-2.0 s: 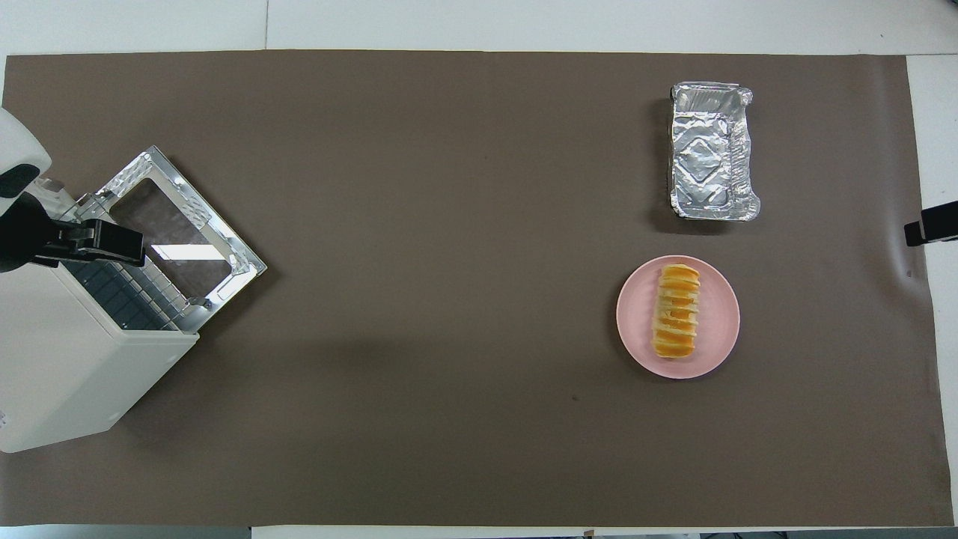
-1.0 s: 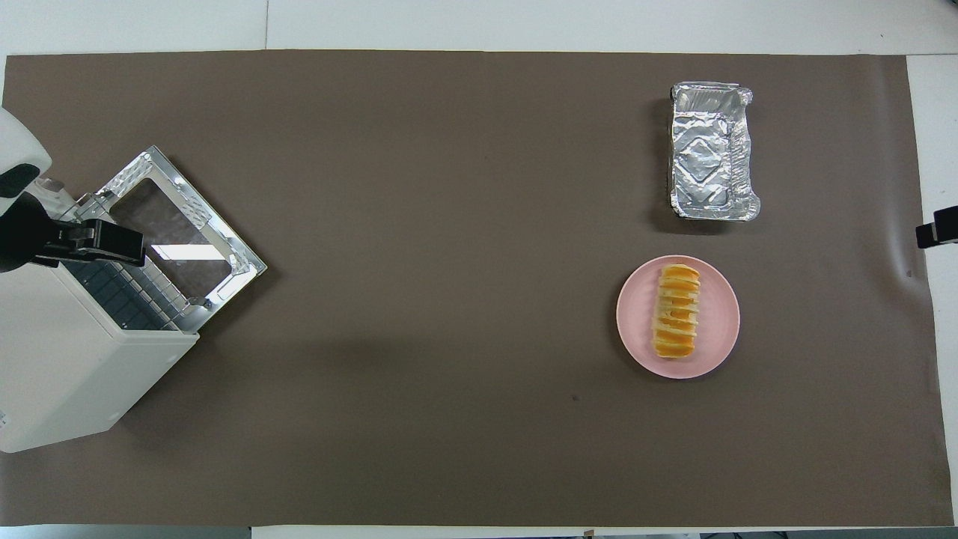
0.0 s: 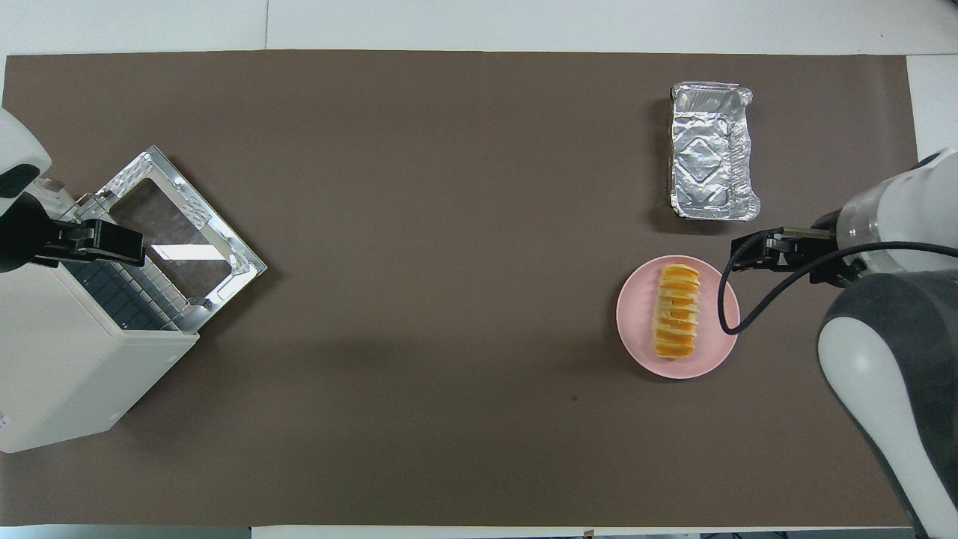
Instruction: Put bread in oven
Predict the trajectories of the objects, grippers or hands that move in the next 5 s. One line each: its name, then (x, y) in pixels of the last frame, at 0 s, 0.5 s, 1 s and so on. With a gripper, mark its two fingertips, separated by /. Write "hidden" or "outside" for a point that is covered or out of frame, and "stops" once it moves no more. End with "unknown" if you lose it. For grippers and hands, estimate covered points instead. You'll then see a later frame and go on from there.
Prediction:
golden bread loaf: (677, 311) (677, 311) (677, 311) (677, 311) (677, 311) (675, 310) (677, 305) (746, 221) (753, 162) (726, 143) (714, 145)
robot's right gripper: (811, 274)/(739, 264) (743, 262)/(682, 254) (709, 270)/(653, 265) (707, 295)/(652, 295) (705, 295)/(651, 297) (696, 295)/(650, 296) (679, 291)/(665, 291) (747, 207)/(738, 208) (759, 143)/(750, 144) (726, 121)/(718, 122) (714, 128)/(707, 129)

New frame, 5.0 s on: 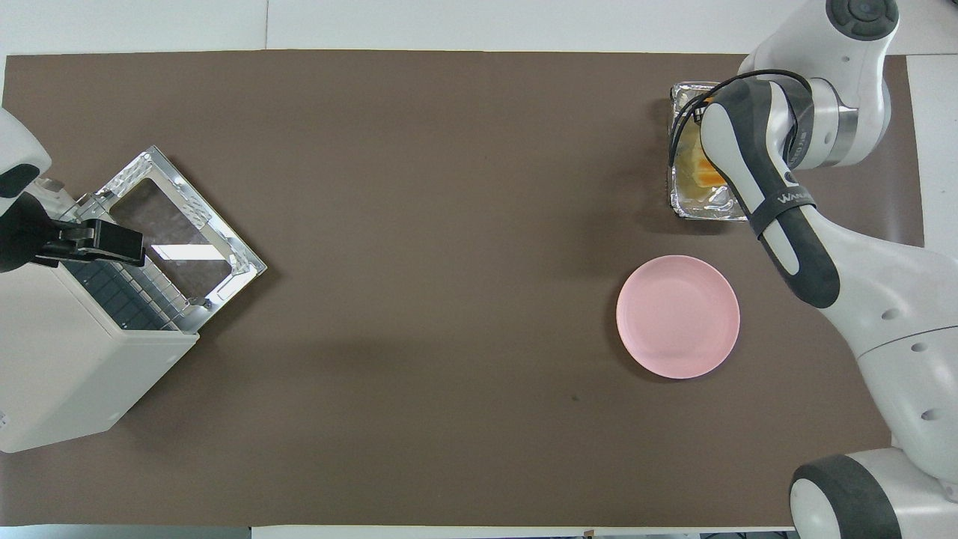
golden bread loaf: (714, 145) (711, 148) (711, 148) (711, 148) (711, 148) (711, 151) (683, 152) (537, 189) (434, 242) (423, 261) (425, 264)
aluminium foil tray: (713, 151) (713, 151) (713, 151) (713, 151) (713, 151) (711, 154) (685, 155) (533, 190) (426, 246) (415, 265) (416, 268)
robot's right gripper: (715, 126)/(708, 128) (739, 126)/(697, 132) (787, 122)/(730, 131) (782, 132)/(730, 141) (749, 152)/(737, 153) (742, 154)/(740, 154) (738, 151)/(737, 151) (570, 184)/(569, 184) (453, 250)/(452, 250) (458, 267)/(457, 267) (484, 269)/(443, 265)

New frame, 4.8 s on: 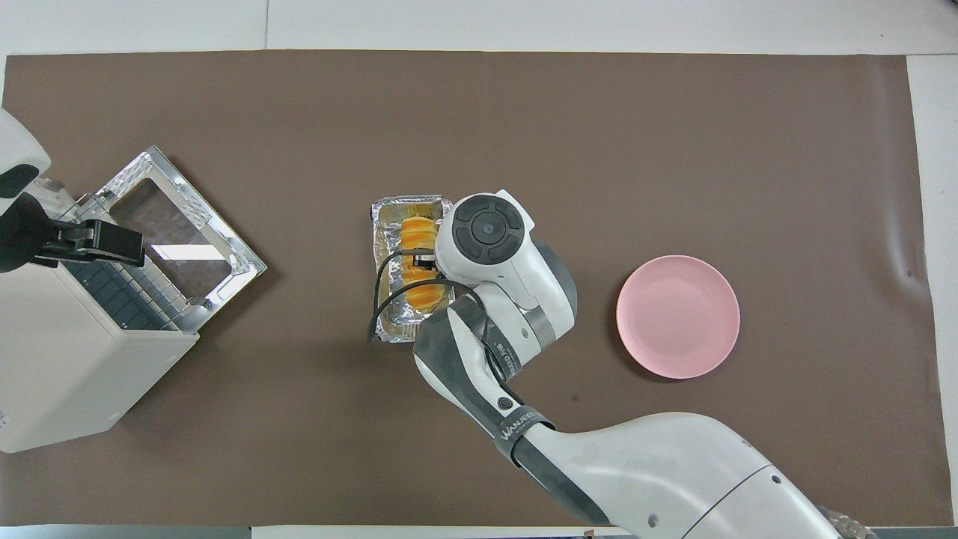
golden bread loaf: (425, 264) (425, 264) hidden hidden hidden hidden (272, 198) (220, 209) (150, 229) (110, 249) (96, 259)
aluminium foil tray: (416, 268) (416, 268) (416, 268) (416, 268) (416, 268) (411, 263) (326, 230) (210, 221) (142, 240) (104, 251) (90, 255)
robot's left gripper: (135, 257)/(53, 260) (201, 242)/(122, 249) (437, 230)/(372, 241) (486, 260)/(437, 265) (467, 263)/(448, 265) (451, 268)/(449, 269) (380, 202)/(379, 203) (231, 178)/(230, 179) (176, 202)/(175, 203) (127, 228)/(126, 229) (123, 242)/(122, 243)
robot's right gripper: (471, 268)/(445, 267) (544, 233)/(486, 221) (713, 174)/(646, 170) (877, 164)/(800, 169) outside/(877, 235) outside/(892, 243) stops

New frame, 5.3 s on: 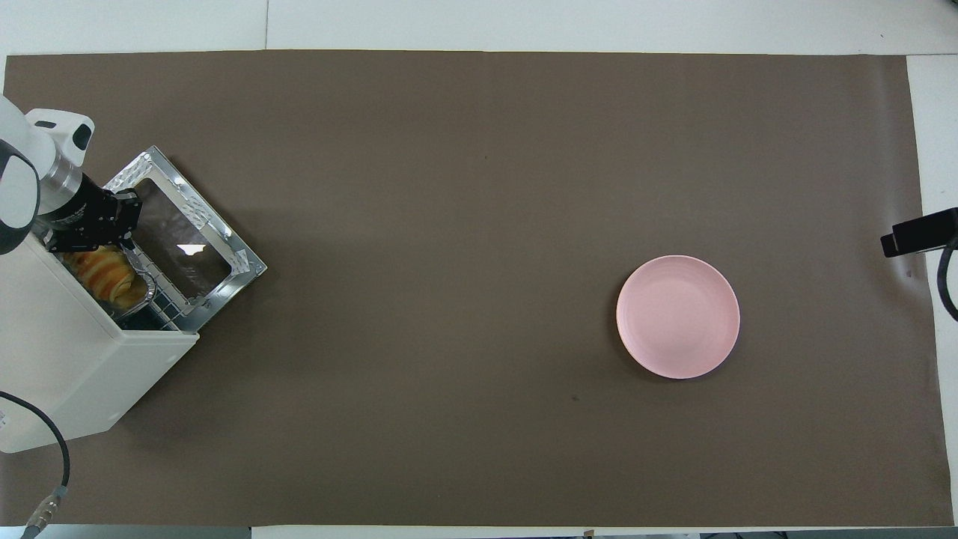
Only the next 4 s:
robot's left gripper: (124, 244)/(123, 245) (131, 231)/(101, 246) (138, 185)/(77, 215) (140, 151)/(77, 180) (66, 240)/outside (100, 290)/(13, 289) (78, 273)/outside (116, 284)/(33, 280) (116, 269)/(32, 264)

